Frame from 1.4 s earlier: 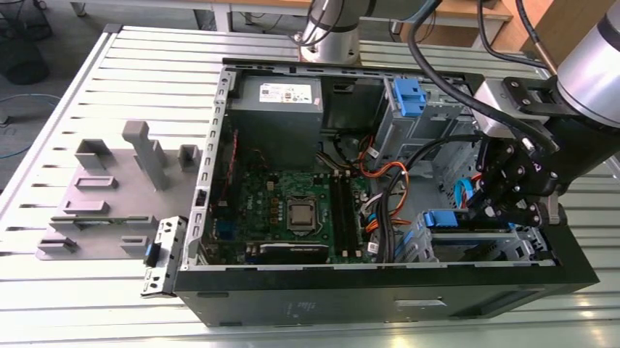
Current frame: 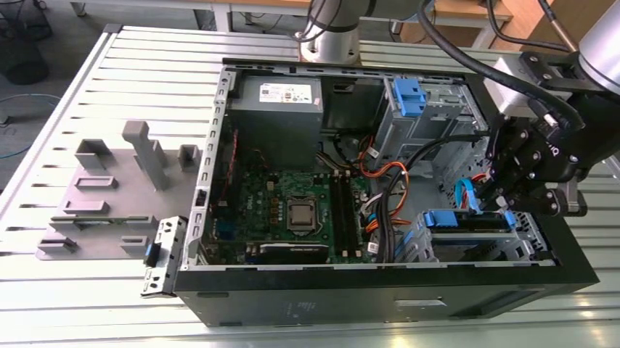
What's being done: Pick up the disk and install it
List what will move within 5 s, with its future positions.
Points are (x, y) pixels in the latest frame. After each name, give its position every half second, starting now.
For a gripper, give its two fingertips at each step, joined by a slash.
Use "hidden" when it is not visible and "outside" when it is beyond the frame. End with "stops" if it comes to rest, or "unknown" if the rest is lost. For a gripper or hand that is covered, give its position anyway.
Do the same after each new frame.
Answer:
gripper: (485, 196)/(490, 206) (486, 195)/(491, 205) (493, 195)/(497, 205) (494, 195)/(498, 205) (495, 194)/(499, 204) (495, 194)/(499, 204) (494, 193)/(499, 203) (492, 188)/(496, 198) (489, 183)/(493, 192) (486, 179)/(490, 188) (483, 175)/(487, 184)

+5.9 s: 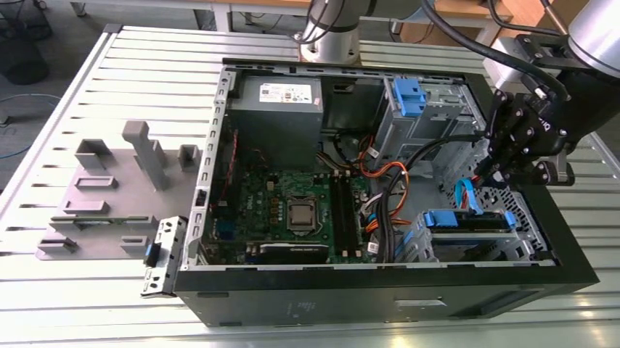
gripper: (484, 173)/(487, 182) (486, 173)/(490, 182) (489, 173)/(492, 182) (490, 173)/(494, 182) (492, 173)/(496, 182) (496, 173)/(500, 182) (499, 174)/(502, 182) stops

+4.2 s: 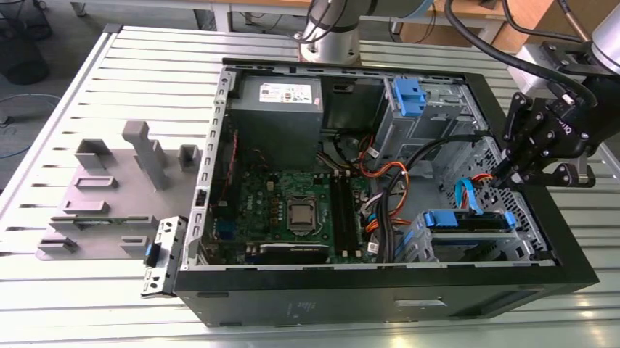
black SATA power connector: (492, 182) (492, 181) (492, 181) (492, 181) (492, 181) (488, 181) (483, 183) (484, 185) (485, 188) (487, 193) (489, 198)
gripper: (500, 174)/(504, 183) (500, 174)/(505, 183) (502, 177)/(503, 181) (502, 177)/(503, 181) (501, 177)/(503, 181) (497, 177)/(499, 181) (492, 177)/(494, 181) (492, 179)/(493, 183) (493, 183)/(495, 187) (495, 188)/(497, 192) (497, 192)/(499, 197)

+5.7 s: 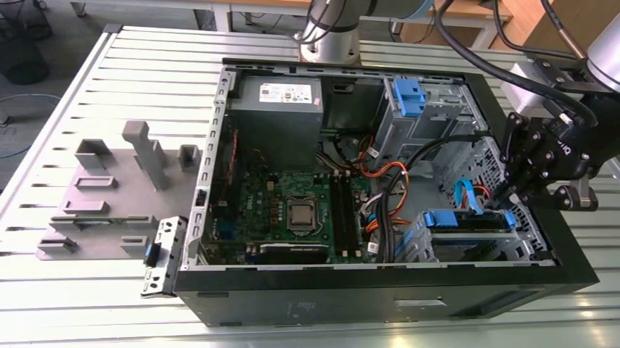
gripper: (500, 198)/(502, 203) (501, 201)/(503, 206) (503, 204)/(505, 209) (503, 206)/(505, 210) (503, 208)/(505, 212) (503, 209)/(505, 213) stops

